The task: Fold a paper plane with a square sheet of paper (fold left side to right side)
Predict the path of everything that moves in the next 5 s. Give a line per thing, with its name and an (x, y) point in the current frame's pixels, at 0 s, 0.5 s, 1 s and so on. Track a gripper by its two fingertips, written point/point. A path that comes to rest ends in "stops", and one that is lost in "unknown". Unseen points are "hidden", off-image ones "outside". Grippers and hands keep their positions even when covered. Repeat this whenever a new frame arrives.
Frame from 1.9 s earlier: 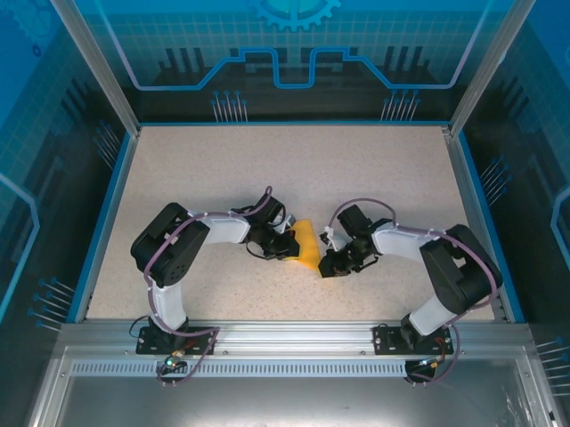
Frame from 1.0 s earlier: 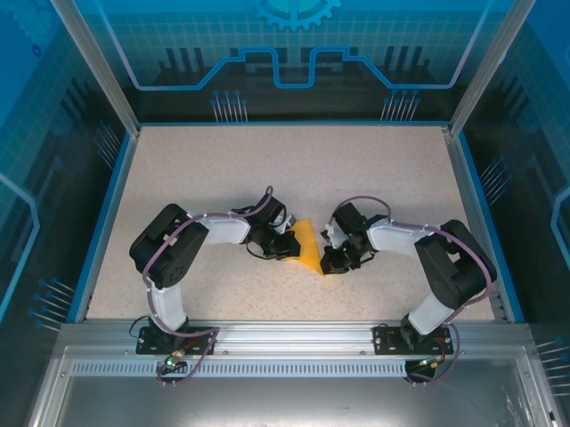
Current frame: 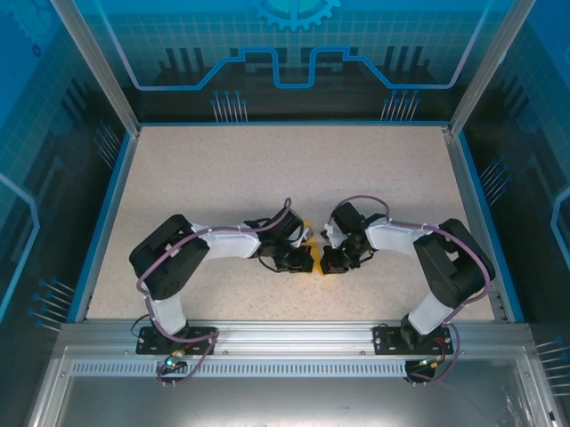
robot's left gripper: (311, 272)/(311, 272) (315, 268)/(315, 268) (313, 270)/(313, 270) (305, 263)/(305, 263) (285, 252)/(285, 252) (270, 242)/(279, 241) (274, 251)/(286, 245) (281, 257)/(294, 251) (293, 255)/(302, 250) (297, 251)/(303, 248) (299, 247)/(306, 243)
robot's right gripper: (324, 273)/(324, 273) (324, 273)/(324, 273) (324, 273)/(324, 273) (324, 273)/(324, 273) (323, 273)/(323, 273) (323, 258)/(332, 256) (310, 251)/(320, 246) (313, 243)/(313, 243) (314, 242)/(314, 242) (320, 240)/(331, 235) (314, 269)/(324, 260)

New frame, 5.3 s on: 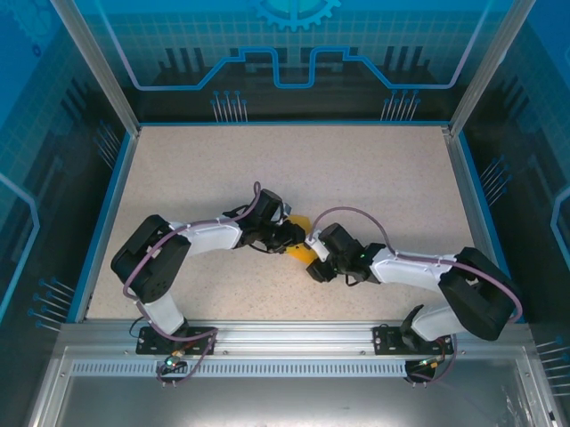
robot's left gripper: (299, 246)/(306, 243) (298, 246)/(304, 243) (283, 244)/(297, 236) (279, 247)/(286, 243) (287, 254)/(293, 251) (293, 250)/(300, 246) stops

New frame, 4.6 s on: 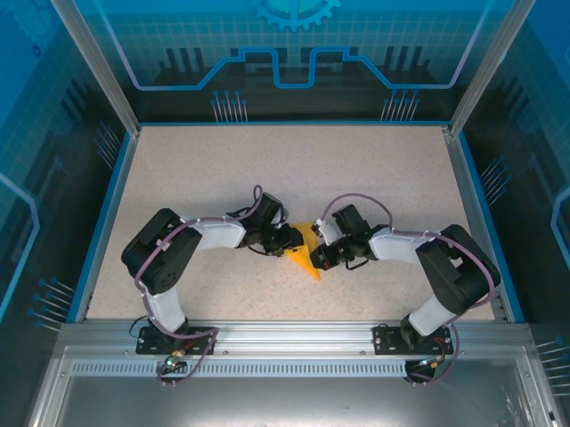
robot's right gripper: (310, 262)/(310, 262) (310, 263)/(311, 263) (309, 263)/(311, 262) (311, 249)/(315, 249) (309, 250)/(313, 250) (308, 249)/(312, 250) (308, 250)/(311, 250) (309, 251)/(309, 251) (312, 251)/(312, 251) (317, 252)/(317, 252) (313, 248)/(315, 248)

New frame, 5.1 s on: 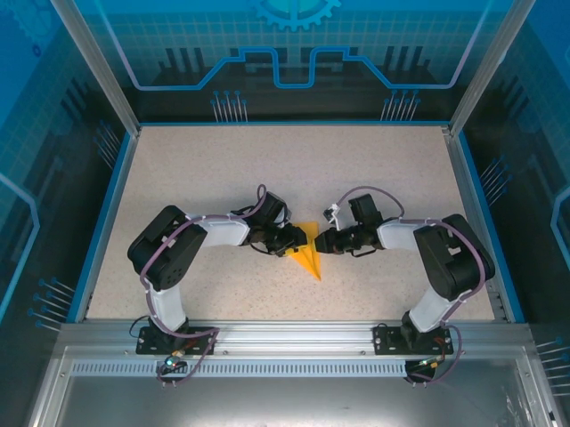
robot's left gripper: (296, 251)/(305, 246) (296, 251)/(305, 246) (296, 251)/(305, 246) (296, 250)/(305, 246) (296, 250)/(305, 246) (296, 250)/(305, 246) (295, 251)/(304, 246) (306, 235)/(311, 233) (306, 241)/(311, 238) stops

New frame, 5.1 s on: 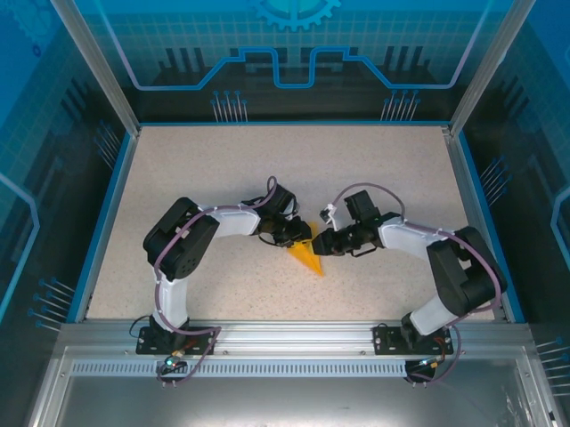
robot's right gripper: (310, 251)/(314, 252) (308, 265)/(312, 265) (310, 269)/(315, 269) (314, 270)/(318, 270) (312, 269)/(314, 269) (311, 275)/(313, 275) (312, 277)/(315, 277) (315, 280)/(317, 280) (316, 273)/(316, 273) stops

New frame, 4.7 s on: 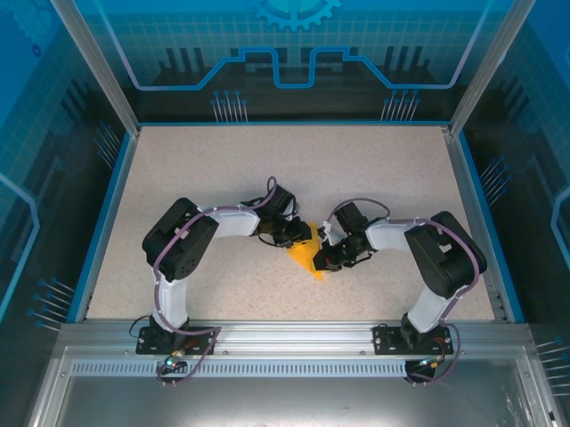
robot's left gripper: (304, 243)/(309, 240) (306, 233)/(312, 231) (317, 253)/(319, 252) (314, 254)/(315, 254) (308, 230)/(309, 229) (300, 220)/(302, 219) (286, 203)/(291, 201) (288, 229)/(294, 226) (299, 236)/(307, 233) stops
robot's right gripper: (314, 270)/(314, 270) (316, 270)/(316, 270) (316, 270)/(316, 270) (316, 270)/(316, 270) (316, 270)/(316, 270) (316, 270)/(316, 270) (315, 268)/(316, 268) (318, 239)/(327, 239) (332, 233)/(342, 234) (337, 236)/(347, 237) (336, 237)/(346, 238)

